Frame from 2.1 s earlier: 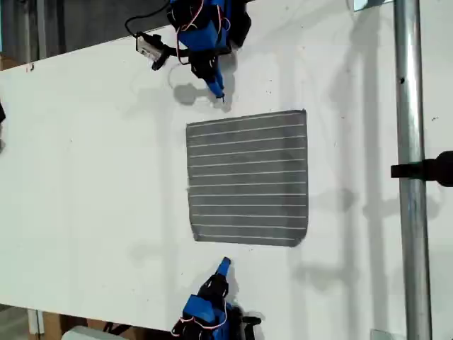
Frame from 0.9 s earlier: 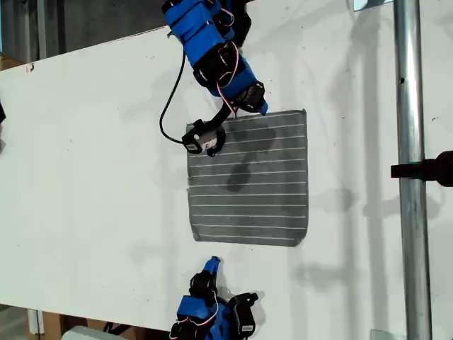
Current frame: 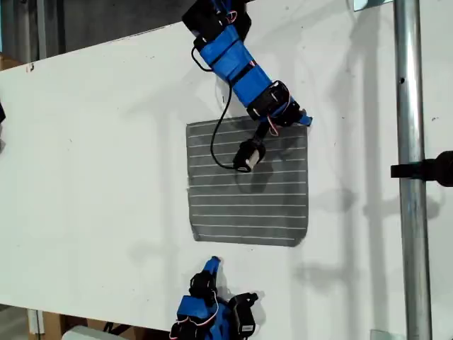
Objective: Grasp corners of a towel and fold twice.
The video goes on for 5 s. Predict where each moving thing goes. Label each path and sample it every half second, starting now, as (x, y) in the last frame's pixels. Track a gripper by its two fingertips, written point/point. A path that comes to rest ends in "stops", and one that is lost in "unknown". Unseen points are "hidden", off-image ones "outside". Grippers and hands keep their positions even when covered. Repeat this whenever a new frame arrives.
gray striped towel: (248, 179) (248, 181) (248, 181) (248, 181) (248, 181) (248, 181) (248, 181) (243, 181) (257, 178) (249, 179) (233, 180)
robot's left gripper: (216, 255)/(216, 255) (216, 255)/(216, 255) (214, 253)/(214, 253) (242, 247)/(242, 247) (275, 244)/(264, 251) (279, 242)/(259, 252) (292, 235)/(274, 247) (286, 237)/(286, 237) (299, 241)/(298, 241) (274, 239)/(274, 239) (215, 225)/(215, 225)
robot's right gripper: (284, 113)/(263, 102) (286, 125)/(283, 122) (288, 129)/(288, 129) (287, 130)/(287, 130) (288, 132)/(288, 131) (288, 132)/(288, 131) (288, 132)/(288, 131) (289, 133)/(289, 133) (311, 128)/(311, 127) (280, 129)/(280, 129) (224, 119)/(224, 118)

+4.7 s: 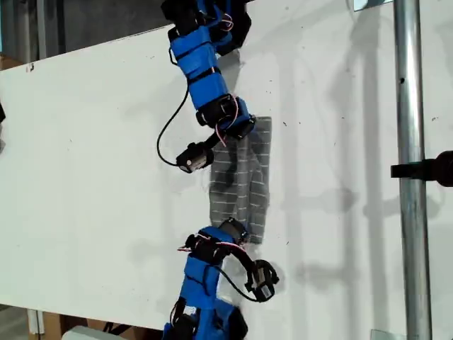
gray striped towel: (241, 180) (226, 180) (215, 180) (222, 179) (224, 180) (226, 181) (226, 181) (226, 181) (228, 177) (233, 163) (237, 164)
robot's left gripper: (245, 230)/(245, 230) (196, 224)/(196, 224) (203, 229)/(202, 230) (234, 229)/(232, 234) (213, 249)/(205, 264) (216, 260)/(216, 262) (225, 259)/(225, 259) stops
robot's right gripper: (248, 120)/(248, 120) (203, 123)/(203, 123) (214, 124)/(214, 124) (234, 119)/(234, 118) (222, 103)/(218, 90) (227, 84)/(228, 65) (221, 91)/(227, 70) (227, 104)/(232, 82) (227, 131)/(231, 113) (224, 106)/(224, 105) (226, 138)/(226, 137)

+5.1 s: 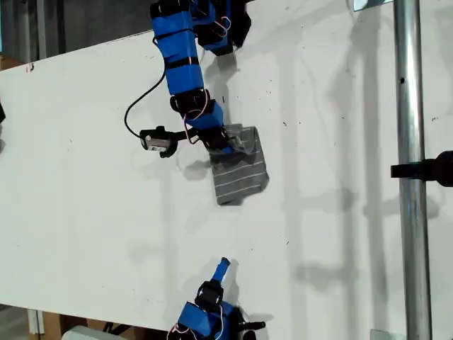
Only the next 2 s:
gray striped towel: (239, 164) (240, 172) (241, 179) (241, 183) (241, 183)
robot's right gripper: (228, 153)/(228, 153) (222, 186)/(218, 178) (205, 144)/(205, 143) (212, 99)/(212, 99) (220, 88)/(221, 84)

